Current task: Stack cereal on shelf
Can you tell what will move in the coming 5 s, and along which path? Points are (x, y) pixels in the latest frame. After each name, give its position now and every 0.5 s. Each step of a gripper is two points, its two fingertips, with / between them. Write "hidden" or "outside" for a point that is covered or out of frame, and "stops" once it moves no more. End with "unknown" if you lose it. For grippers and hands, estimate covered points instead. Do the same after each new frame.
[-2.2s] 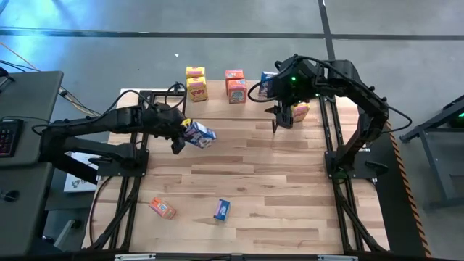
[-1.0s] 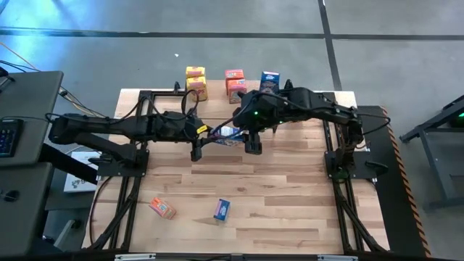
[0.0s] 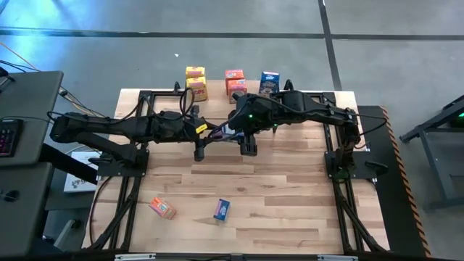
blue cereal box: (226, 132) (226, 131) (226, 130) (226, 130) (227, 129) (228, 128) (228, 128) (235, 117) (247, 104) (259, 92) (262, 95)
robot's left gripper: (221, 128)/(222, 137) (222, 128)/(223, 136) (222, 128)/(223, 136) (222, 127)/(223, 136) (223, 126)/(224, 135) (223, 126)/(224, 135) (223, 122)/(225, 137) (219, 117)/(221, 133) (219, 117)/(221, 133) (219, 117)/(221, 133) (206, 110)/(210, 125)
robot's right gripper: (231, 139)/(231, 126) (231, 136)/(231, 123) (231, 133)/(232, 121) (231, 134)/(231, 121) (231, 132)/(231, 123) (231, 132)/(231, 123) (231, 132)/(231, 123) (239, 122)/(240, 113) (253, 101)/(255, 92) (262, 95)/(263, 86) (263, 98)/(265, 90)

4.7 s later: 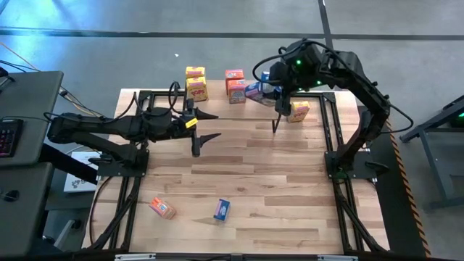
blue cereal box: (260, 94) (262, 96) (264, 99) (265, 101) (268, 100) (268, 98) (268, 96) stops
robot's left gripper: (218, 118)/(221, 133) (200, 106)/(204, 121) (190, 103)/(195, 116) (185, 107)/(191, 119) stops
robot's right gripper: (263, 95)/(265, 87) (264, 97)/(266, 89) (265, 100)/(267, 93) (267, 103)/(268, 97) (275, 102)/(275, 95) (271, 98)/(272, 92) (272, 97)/(273, 91) (272, 97)/(273, 91) (272, 96)/(273, 90) stops

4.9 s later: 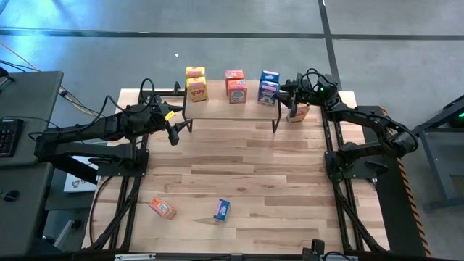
robot's right gripper: (273, 95)/(275, 88) (275, 94)/(277, 87) (274, 96)/(276, 88) (273, 95)/(276, 87) (273, 96)/(276, 86) (276, 97)/(280, 87) (279, 108)/(282, 97) (269, 112)/(272, 101) (268, 109)/(273, 99) (273, 113)/(277, 102) (289, 110)/(293, 97)

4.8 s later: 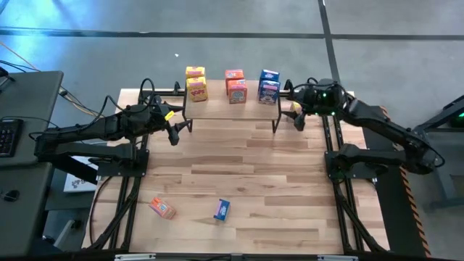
robot's right gripper: (281, 112)/(285, 100) (293, 108)/(296, 95) (297, 113)/(298, 100) (300, 113)/(302, 101) (301, 115)/(303, 103) (303, 114)/(304, 102) (303, 115)/(305, 102) (303, 108)/(308, 97) (302, 111)/(305, 100) (301, 113)/(304, 102) (301, 112)/(304, 104)

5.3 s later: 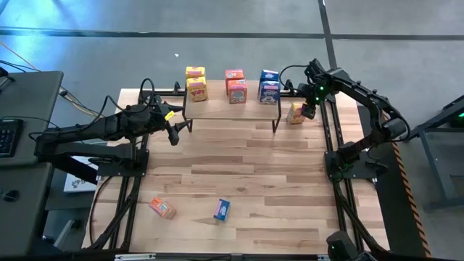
yellow cereal box: (297, 114) (298, 116) (300, 117) (301, 122) (306, 121) (306, 124) (298, 132) (289, 139) (271, 144) (254, 147) (246, 144)
robot's left gripper: (185, 108)/(191, 120) (185, 108)/(191, 120) (185, 108)/(191, 120) (185, 108)/(191, 120) (185, 108)/(191, 120) (187, 112)/(191, 125) (190, 113)/(195, 125) (198, 111)/(203, 124) (210, 120)/(212, 133) (220, 133)/(222, 146) (230, 138)/(231, 151)
robot's right gripper: (302, 112)/(304, 106) (304, 114)/(306, 109) (306, 116)/(308, 111) (306, 120)/(309, 115) (311, 119)/(315, 114) (315, 124)/(320, 119) (309, 131)/(313, 125) (296, 138)/(300, 132) (279, 145)/(282, 139) (262, 147)/(264, 141) (253, 144)/(256, 138)

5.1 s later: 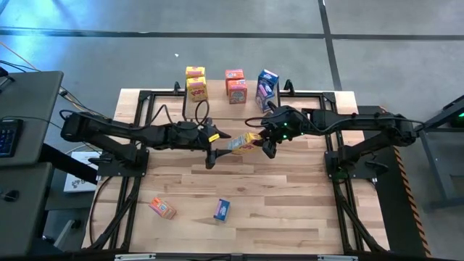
yellow cereal box: (244, 144) (243, 143) (241, 142) (242, 142) (242, 143) (242, 144) (239, 141) (230, 130) (219, 119) (209, 109) (206, 105)
robot's left gripper: (231, 138)/(232, 151) (237, 136)/(239, 149) (237, 135)/(239, 147) (237, 139)/(238, 146) (237, 139)/(238, 147) (238, 140)/(239, 147) (236, 138)/(236, 146) (226, 128)/(227, 136) (208, 115)/(210, 122) (202, 107)/(205, 114) (199, 102)/(202, 109)
robot's right gripper: (253, 143)/(255, 138) (253, 144)/(255, 138) (251, 143)/(253, 137) (251, 144)/(253, 138) (251, 145)/(253, 139) (250, 147)/(251, 138) (251, 146)/(253, 137) (266, 135)/(266, 124) (277, 141)/(277, 128) (285, 149)/(284, 138) (284, 153)/(283, 143)

